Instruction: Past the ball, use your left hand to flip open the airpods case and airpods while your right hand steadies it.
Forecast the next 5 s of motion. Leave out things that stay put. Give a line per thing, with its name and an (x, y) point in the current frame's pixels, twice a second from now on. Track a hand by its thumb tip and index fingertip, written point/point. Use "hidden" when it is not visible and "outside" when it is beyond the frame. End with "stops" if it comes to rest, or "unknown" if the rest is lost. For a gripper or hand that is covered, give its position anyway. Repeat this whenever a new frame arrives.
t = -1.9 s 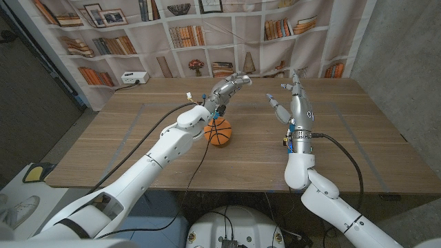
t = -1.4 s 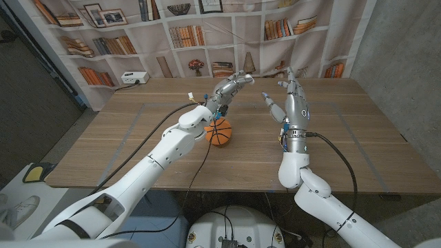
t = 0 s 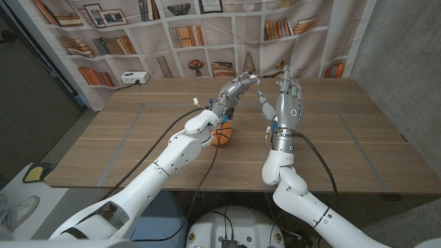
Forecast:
white AirPods case: (255, 80) (256, 81) (258, 81) (259, 83) (260, 83) (261, 84) (262, 85) (262, 86) stops
left robot hand: (253, 83)/(257, 79) (254, 83)/(258, 81) (256, 84)/(260, 82) (257, 85)/(261, 83) (258, 86)/(262, 83) (259, 87)/(263, 84) (260, 88)/(264, 85) (260, 89)/(265, 86) stops
right robot hand: (258, 92)/(276, 83) (256, 92)/(274, 84) (254, 91)/(271, 83) (252, 90)/(269, 81) (254, 91)/(269, 82) (256, 92)/(269, 82) (258, 93)/(268, 82) (259, 93)/(268, 83) stops

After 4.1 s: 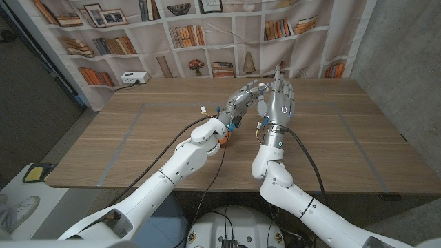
white AirPods case: (263, 87) (263, 88) (264, 89) (265, 89) (267, 88) (268, 88) (270, 88) (273, 87) (279, 86) (284, 85) (285, 85)
left robot hand: (261, 91)/(266, 87) (261, 91)/(266, 88) (262, 92)/(267, 88) (263, 92)/(267, 88) (264, 91)/(267, 88) (264, 91)/(266, 86) (262, 93)/(265, 82) (261, 93)/(265, 80) (256, 86)/(263, 74) (251, 70)/(252, 67) (245, 67)/(244, 58)
right robot hand: (260, 94)/(268, 85) (261, 94)/(267, 85) (262, 95)/(267, 86) (263, 95)/(268, 86) (264, 93)/(270, 86) (266, 92)/(273, 86) (267, 92)/(274, 87) (270, 92)/(277, 86) (276, 89)/(283, 85) (281, 87)/(289, 85) (282, 86)/(291, 85)

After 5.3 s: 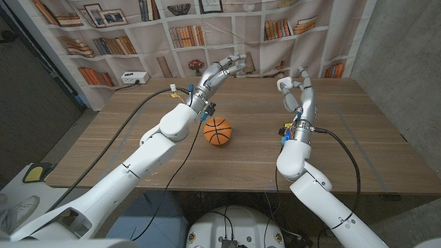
white AirPods case: (285, 84) (286, 83) (286, 83) (282, 84) (277, 84) (272, 84) (266, 84) (262, 83) stops
left robot hand: (246, 65)/(245, 56) (247, 66)/(249, 63) (241, 67)/(242, 54) (245, 67)/(238, 46) (248, 68)/(236, 42) (250, 73)/(237, 40) (252, 76)/(237, 39) (252, 77)/(237, 41) (253, 80)/(238, 44) stops
right robot hand: (283, 84)/(291, 84) (283, 83)/(292, 83) (283, 83)/(292, 83) (279, 84)/(288, 84) (275, 85)/(284, 84) (269, 85)/(278, 83) (264, 85)/(273, 82) (259, 85)/(269, 81) (257, 84)/(266, 80) stops

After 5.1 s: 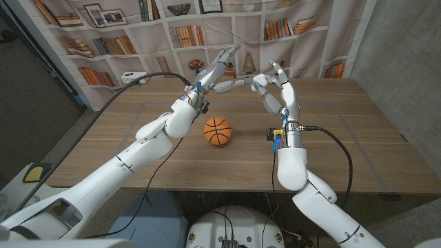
white AirPods case: (260, 82) (259, 82) (255, 83) (253, 83) (252, 83) (252, 84) (251, 86) (252, 86) (257, 86) (262, 86) (267, 86)
left robot hand: (254, 79)/(240, 46) (252, 79)/(238, 46) (249, 76)/(232, 47) (248, 77)/(231, 47) (247, 78)/(232, 48) (245, 79)/(231, 49) (240, 78)/(221, 49) (233, 77)/(214, 49) (223, 76)/(204, 50) (212, 75)/(195, 51) (202, 74)/(185, 52)
right robot hand: (255, 83)/(265, 79) (254, 83)/(265, 79) (251, 84)/(262, 79) (250, 85)/(260, 79) (249, 85)/(259, 79) (248, 86)/(258, 79) (248, 88)/(258, 83) (250, 89)/(259, 84) (255, 89)/(264, 85) (260, 88)/(270, 85) (265, 88)/(275, 86)

